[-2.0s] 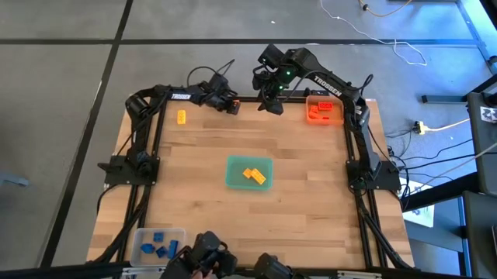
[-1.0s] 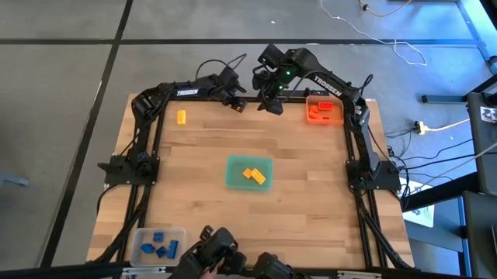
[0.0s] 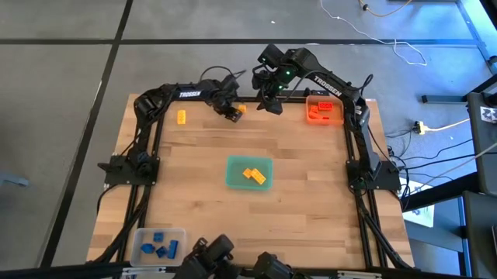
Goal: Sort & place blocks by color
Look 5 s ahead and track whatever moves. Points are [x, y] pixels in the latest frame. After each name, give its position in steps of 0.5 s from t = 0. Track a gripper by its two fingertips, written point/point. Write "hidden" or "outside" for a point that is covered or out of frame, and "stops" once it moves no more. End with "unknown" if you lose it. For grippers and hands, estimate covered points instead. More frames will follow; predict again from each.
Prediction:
small yellow block: [241, 109] [242, 109] [243, 109] [243, 109] [243, 109] [243, 109] [243, 109] [243, 109] [244, 111] [236, 124] hidden
robot's left gripper: [229, 115]/[233, 118] [234, 106]/[236, 111] [242, 97]/[242, 104] [243, 100]/[243, 106] [245, 101]/[244, 107] [245, 101]/[244, 107] [246, 102]/[245, 108] [245, 106]/[244, 112] [245, 107]/[244, 110] [237, 118]/[237, 121] [240, 158]/[239, 161]
robot's right gripper: [258, 110]/[256, 101] [258, 111]/[257, 102] [264, 115]/[262, 107] [264, 115]/[262, 107] [264, 115]/[262, 107] [263, 116]/[261, 109] [263, 117]/[261, 109] [262, 116]/[260, 109] [262, 116]/[260, 109] [275, 108]/[273, 100] [284, 97]/[281, 88]

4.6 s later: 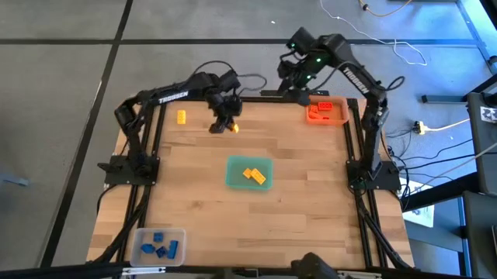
small yellow block: [235, 128] hidden hidden hidden [234, 171] stops
robot's left gripper: [235, 125]/[234, 128] [241, 162]/[240, 165] [239, 170]/[238, 173] [238, 167]/[237, 174] [209, 126]/[215, 131] [181, 116]/[189, 117] [179, 116]/[186, 115] [178, 117]/[185, 116] [179, 118]/[187, 117] [182, 119]/[189, 118] [188, 121]/[194, 123]

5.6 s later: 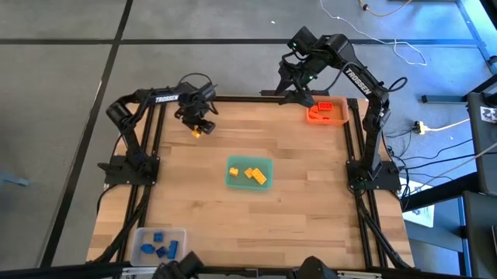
long yellow block: [197, 131] [202, 139] [203, 139] [202, 139] [201, 139] [201, 139] [202, 139] hidden [243, 157] [244, 171] [242, 175]
robot's left gripper: [196, 130]/[202, 133] [201, 137]/[207, 141] [202, 132]/[208, 137] [205, 131]/[210, 136] [203, 134]/[208, 139] [203, 135]/[208, 139] [205, 134]/[210, 138] [219, 132]/[223, 137] [243, 155]/[245, 161] [245, 172]/[246, 178] [245, 169]/[247, 176]
robot's right gripper: [279, 105]/[275, 96] [279, 105]/[275, 96] [279, 105]/[275, 96] [280, 105]/[275, 96] [280, 105]/[276, 96] [280, 105]/[276, 96] [280, 105]/[276, 96] [284, 100]/[281, 90] [289, 93]/[287, 83] stops

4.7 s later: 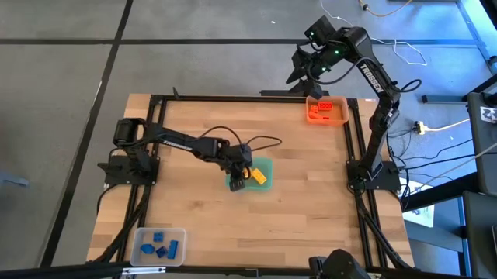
robot's left gripper: [244, 172]/[246, 179] [245, 171]/[246, 177] [245, 169]/[247, 176] [244, 155]/[245, 161] [224, 114]/[225, 114] [180, 102]/[180, 102] [143, 106]/[143, 106] [121, 112]/[121, 112] [120, 113]/[120, 113] [126, 112]/[126, 112] [165, 116]/[165, 116]
robot's right gripper: [289, 93]/[287, 84] [288, 94]/[286, 85] [288, 94]/[286, 85] [294, 95]/[291, 85] [310, 92]/[308, 82] [329, 103]/[329, 103] [332, 115]/[332, 115] [342, 127]/[342, 127] [353, 133]/[353, 133] [349, 131]/[349, 131] [328, 134]/[328, 134]

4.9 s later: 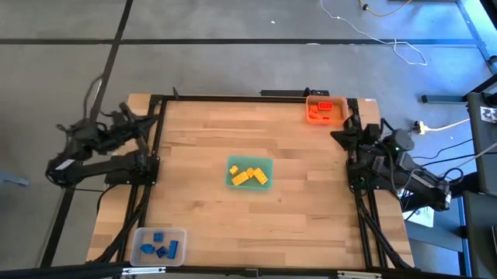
robot's left gripper: [159, 115]/[159, 115] [180, 122]/[180, 122] [183, 123]/[183, 123] [183, 123]/[183, 123] [186, 126]/[186, 126] [194, 134]/[194, 134] [198, 149]/[198, 149] [198, 145]/[198, 145] stops
robot's right gripper: [331, 133]/[331, 133] [324, 138]/[324, 138] [321, 142]/[321, 142] [314, 145]/[314, 145] stops

